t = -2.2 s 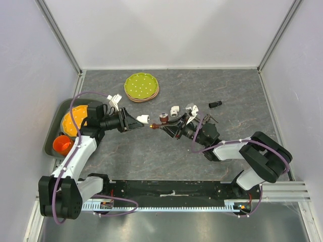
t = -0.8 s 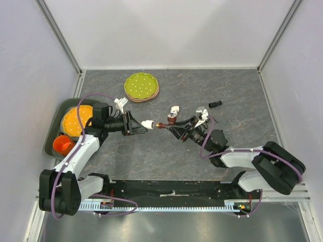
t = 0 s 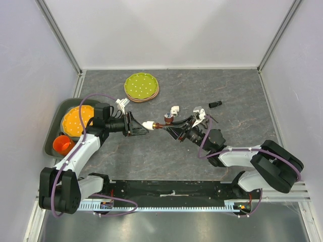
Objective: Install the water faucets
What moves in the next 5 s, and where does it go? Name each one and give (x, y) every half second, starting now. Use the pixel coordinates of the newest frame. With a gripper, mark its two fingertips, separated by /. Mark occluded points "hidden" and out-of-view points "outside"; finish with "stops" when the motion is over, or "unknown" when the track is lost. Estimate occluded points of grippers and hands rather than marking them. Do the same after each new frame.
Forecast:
white elbow pipe fitting: (148, 126) (148, 126) (149, 126) (151, 125) (155, 122) (155, 122) (154, 122) (154, 123) (154, 125) (157, 128) (159, 132)
brown faucet with chrome cap: (166, 124) (165, 123) (165, 122) (168, 119) (171, 116) (172, 116) (172, 116) (172, 117) (171, 119) (173, 126) (173, 143)
robot's left gripper: (146, 132)/(148, 131) (147, 134)/(149, 132) (147, 133)/(149, 132) (153, 133)/(156, 132) (156, 129)/(159, 129) (157, 124)/(160, 126) (154, 124)/(159, 127) (152, 122)/(157, 126) (151, 124)/(157, 127) (155, 129)/(160, 131) (155, 132)/(160, 134)
robot's right gripper: (163, 126)/(165, 124) (162, 126)/(164, 124) (163, 125)/(164, 123) (165, 121)/(167, 119) (168, 118)/(170, 116) (170, 116)/(171, 115) (169, 117)/(170, 117) (168, 118)/(170, 118) (167, 121)/(169, 122) (164, 129)/(169, 130) (164, 130)/(173, 130)

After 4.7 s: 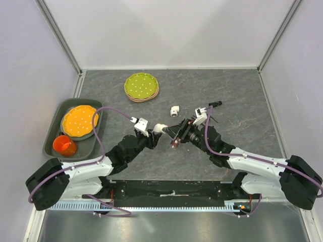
white elbow pipe fitting: (160, 129) (159, 134) (152, 132) (149, 131) (151, 132) (153, 132) (153, 129) (151, 127) (153, 130) (155, 130) (156, 130)
brown faucet with chrome cap: (174, 138) (173, 145) (166, 142) (165, 140) (166, 142) (169, 142) (169, 138) (169, 131) (170, 130) stops
robot's left gripper: (156, 130)/(161, 132) (154, 135)/(159, 136) (147, 134)/(152, 134) (144, 132)/(148, 132) (147, 134)/(151, 134) (149, 134)/(152, 135) (149, 132)/(153, 132) (148, 130)/(152, 131) (151, 132)/(151, 132) (142, 128)/(151, 130) (142, 133)/(151, 129)
robot's right gripper: (164, 129)/(171, 130) (166, 131)/(176, 130) (166, 143)/(176, 134) (166, 158)/(172, 141) (168, 152)/(172, 138) (166, 147)/(171, 135) (165, 146)/(170, 134) (164, 137)/(172, 127) (168, 131)/(174, 127) stops

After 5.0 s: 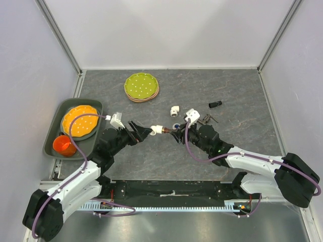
white elbow pipe fitting: (156, 130) (155, 131) (154, 131) (154, 131) (154, 132) (153, 133) (152, 133) (151, 131) (149, 129) (148, 128) (147, 125)
brown faucet with chrome cap: (173, 130) (172, 130) (171, 130) (171, 130) (171, 131) (172, 134) (171, 132) (169, 131) (168, 131) (168, 130) (167, 126)
robot's left gripper: (142, 132)/(151, 129) (149, 134)/(155, 129) (154, 131)/(157, 127) (154, 131)/(157, 128) (155, 131)/(157, 130) (153, 132)/(155, 131) (153, 133)/(154, 131) (152, 130)/(153, 129) (151, 128)/(152, 127) (149, 126)/(151, 126) (148, 124)/(149, 124)
robot's right gripper: (171, 130)/(176, 126) (169, 131)/(175, 126) (169, 131)/(174, 126) (169, 130)/(174, 126) (168, 125)/(173, 123) (165, 126)/(174, 124) (169, 127)/(178, 122) (169, 132)/(172, 131) (168, 131)/(169, 131) (167, 129)/(167, 131) (170, 126)/(175, 127)

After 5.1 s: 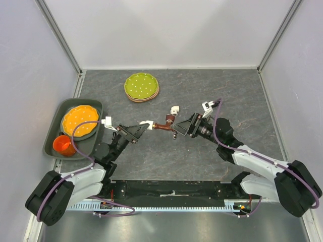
white elbow pipe fitting: (146, 125) (147, 129) (149, 133) (151, 135) (152, 134) (151, 133) (147, 132) (142, 129) (142, 130) (143, 134) (143, 137)
brown faucet with chrome cap: (167, 126) (167, 130) (168, 135) (169, 137) (170, 137) (168, 138) (164, 138) (158, 139) (158, 141) (148, 151) (146, 155)
robot's left gripper: (147, 123)/(148, 123) (147, 126)/(148, 124) (150, 134)/(151, 131) (151, 133)/(152, 130) (152, 134)/(153, 131) (152, 134)/(154, 132) (148, 130)/(150, 131) (142, 125)/(145, 128) (142, 126)/(144, 129) (144, 130)/(146, 132) (142, 132)/(145, 131)
robot's right gripper: (172, 125)/(178, 126) (181, 128)/(192, 120) (169, 154)/(175, 135) (168, 150)/(175, 133) (168, 143)/(172, 133) (169, 140)/(171, 136) (166, 137)/(168, 134) (161, 134)/(161, 133) (159, 135)/(159, 136) (165, 127)/(166, 132) (170, 127)/(173, 122)

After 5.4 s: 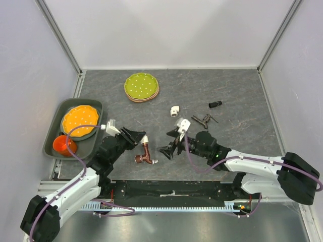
white elbow pipe fitting: (143, 138) (141, 136) (140, 136) (141, 135) (142, 131) (141, 127) (141, 125) (143, 125) (146, 128) (148, 129) (148, 130)
brown faucet with chrome cap: (146, 156) (144, 154) (143, 154) (145, 150) (152, 140) (159, 127) (160, 125) (163, 122) (164, 122) (165, 124) (166, 125)
robot's left gripper: (141, 134)/(144, 132) (139, 133)/(142, 131) (138, 133)/(141, 131) (139, 131)/(142, 128) (139, 132)/(141, 129) (139, 127)/(140, 125) (140, 126)/(141, 126) (141, 127)/(144, 129) (142, 129)/(147, 132) (143, 130)/(148, 131) (148, 131)/(151, 132)
robot's right gripper: (157, 148)/(166, 134) (146, 166)/(151, 148) (149, 158)/(152, 147) (148, 154)/(150, 150) (153, 147)/(155, 143) (156, 134)/(158, 132) (158, 133)/(159, 131) (160, 130)/(161, 129) (163, 129)/(164, 128) (165, 130)/(166, 129) (164, 131)/(165, 131)

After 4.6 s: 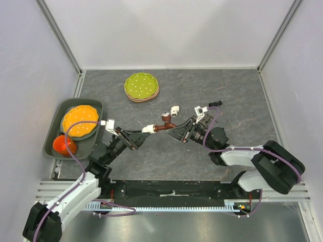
white elbow pipe fitting: (148, 130) (148, 130) (146, 130) (144, 129) (145, 131) (144, 131) (145, 137) (146, 136) (147, 136) (146, 136) (145, 132)
brown faucet with chrome cap: (166, 124) (166, 125) (164, 125) (163, 125) (163, 132) (162, 133) (161, 143) (162, 143) (163, 143) (162, 144) (161, 140)
robot's right gripper: (165, 130)/(165, 130) (164, 131)/(165, 130) (164, 131)/(165, 131) (162, 132)/(162, 132) (159, 136)/(160, 139) (164, 131)/(168, 130) (167, 138)/(176, 126) (162, 160)/(167, 142) (162, 155)/(168, 140) (163, 145)/(164, 144) (167, 133)/(168, 132)

